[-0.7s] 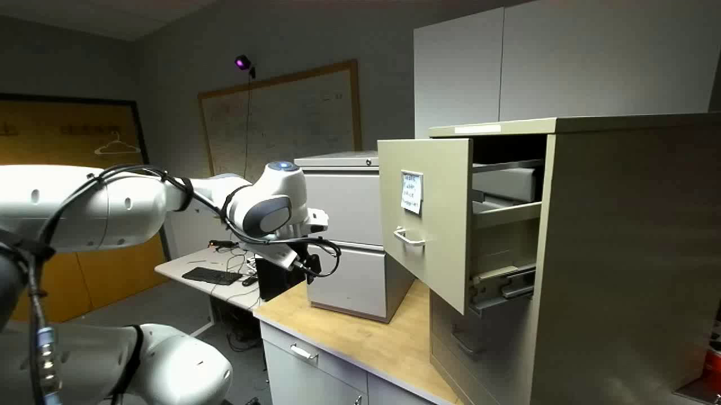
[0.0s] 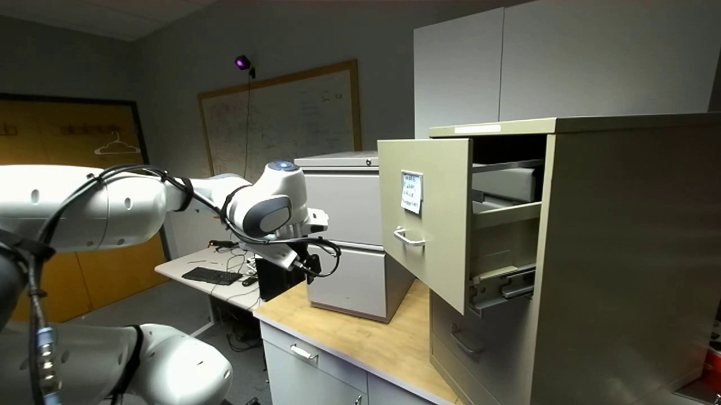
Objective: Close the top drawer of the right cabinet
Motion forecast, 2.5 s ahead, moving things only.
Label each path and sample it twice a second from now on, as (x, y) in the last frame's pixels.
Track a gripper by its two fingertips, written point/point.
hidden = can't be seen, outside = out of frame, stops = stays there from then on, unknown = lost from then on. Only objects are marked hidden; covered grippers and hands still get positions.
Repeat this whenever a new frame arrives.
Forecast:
gripper: (310, 281)/(287, 269) (316, 277)/(293, 266) (337, 254)/(323, 250) (356, 240)/(355, 240) (369, 220)/(369, 220) (379, 196)/(379, 196)

